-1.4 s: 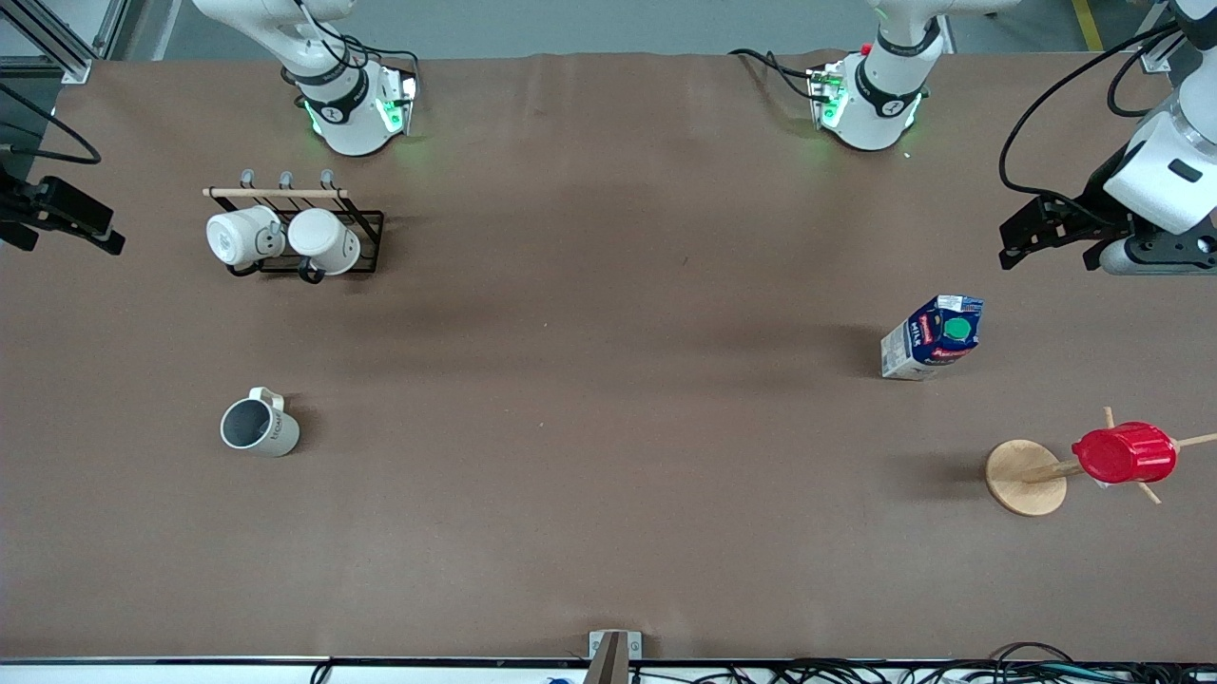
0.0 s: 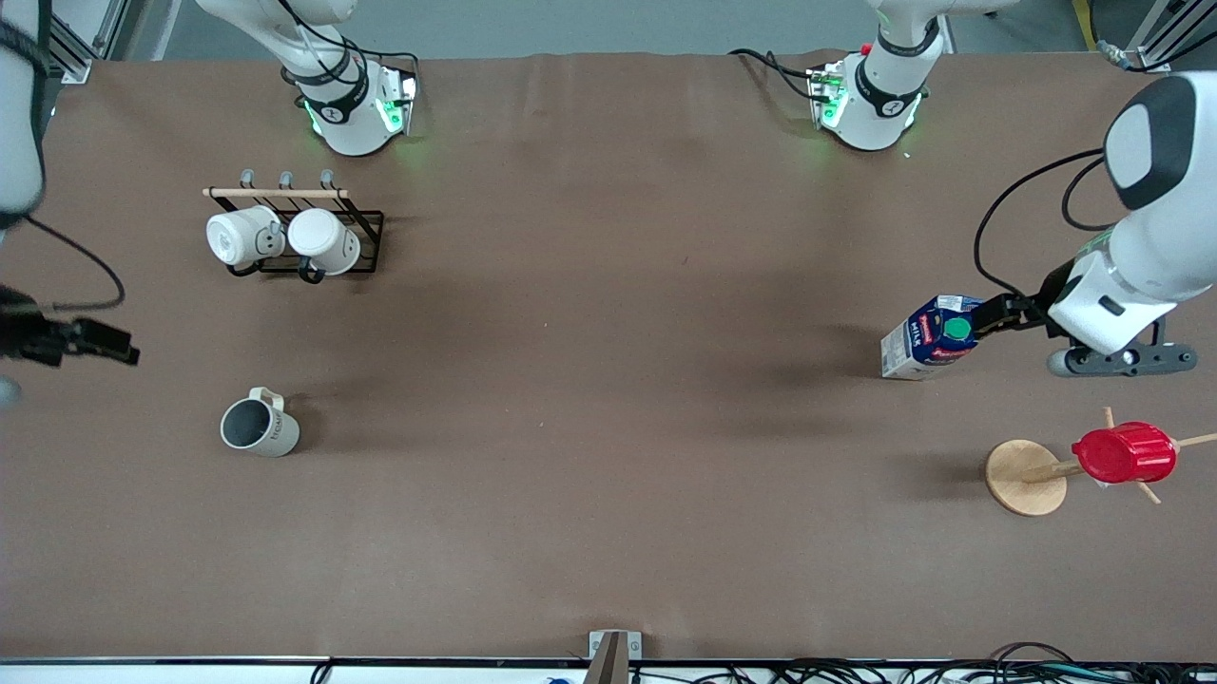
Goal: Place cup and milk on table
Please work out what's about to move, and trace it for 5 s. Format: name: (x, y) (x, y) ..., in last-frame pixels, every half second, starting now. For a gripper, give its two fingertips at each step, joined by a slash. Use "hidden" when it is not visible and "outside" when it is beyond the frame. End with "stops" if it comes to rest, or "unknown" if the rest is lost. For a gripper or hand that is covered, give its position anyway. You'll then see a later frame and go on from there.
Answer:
grey mug: (259, 424) (259, 424) (259, 424) (259, 424) (268, 424) (365, 404) (462, 383) (543, 367) (565, 367) (584, 367) (584, 367)
blue and white milk carton: (932, 338) (932, 338) (932, 338) (932, 338) (932, 338) (932, 342) (932, 346) (916, 351) (840, 360) (766, 366) (708, 363)
robot's left gripper: (978, 333)/(1047, 331) (949, 344)/(1011, 342) (931, 345)/(990, 343) (923, 340)/(981, 338) (926, 335)/(982, 334) (928, 332)/(981, 331) (937, 336)/(965, 335) (932, 342)/(962, 343) (874, 343)/(903, 346) (768, 352)/(797, 355) (697, 341)/(725, 344)
robot's right gripper: (63, 360)/(133, 359) (139, 431)/(199, 428) (182, 431)/(237, 426) (207, 431)/(252, 426) (235, 432)/(237, 432) (246, 410)/(248, 410) (405, 362)/(408, 362) (525, 365)/(527, 365) (553, 365)/(556, 365) (561, 366)/(564, 367) (538, 364)/(579, 370)

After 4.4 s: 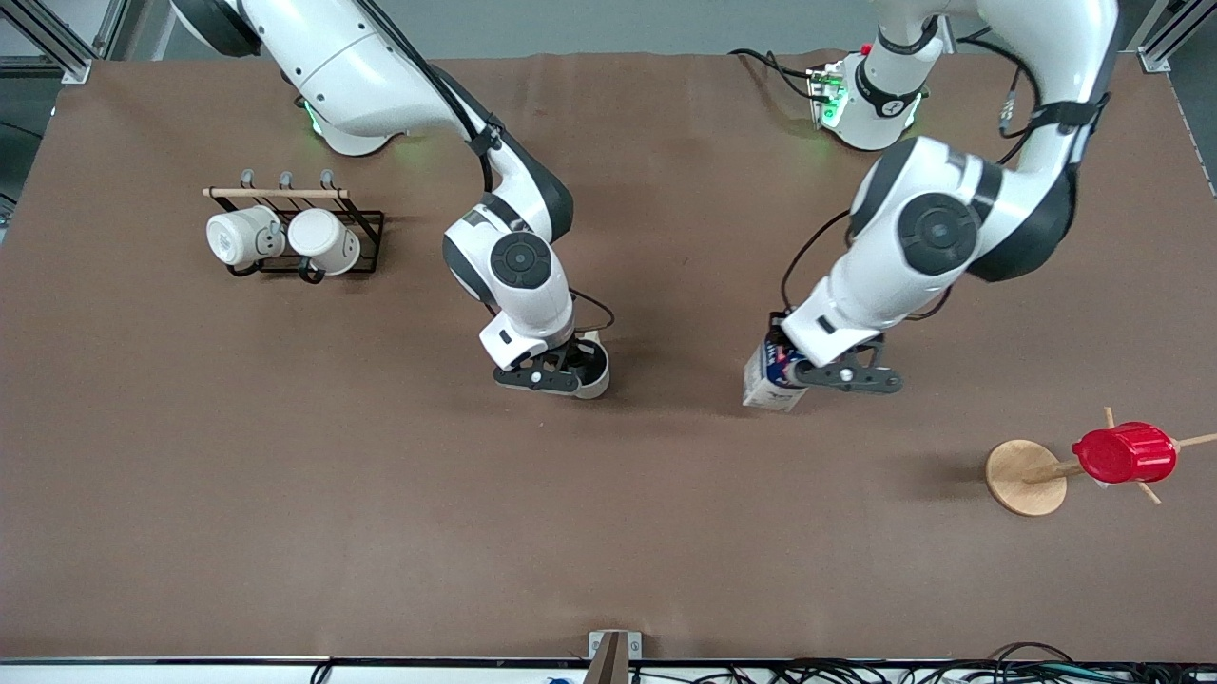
blue and white milk carton: (778, 367) (712, 363) (689, 362) (666, 361) (659, 355) stops
robot's left gripper: (783, 349)/(812, 352) (708, 346)/(736, 349) (664, 345)/(692, 347) (655, 350)/(682, 350) (651, 343)/(678, 345) (643, 338)/(674, 340) (634, 343)/(693, 347) (738, 337)/(808, 331) (816, 343)/(887, 330) (908, 337)/(983, 327) (994, 303)/(1074, 298)
robot's right gripper: (561, 366)/(563, 367) (544, 366)/(578, 370) (448, 359)/(506, 372) (171, 330)/(244, 347) (1, 241)/(81, 252) (4, 226)/(85, 233) (22, 225)/(102, 229) (31, 221)/(112, 224) stops

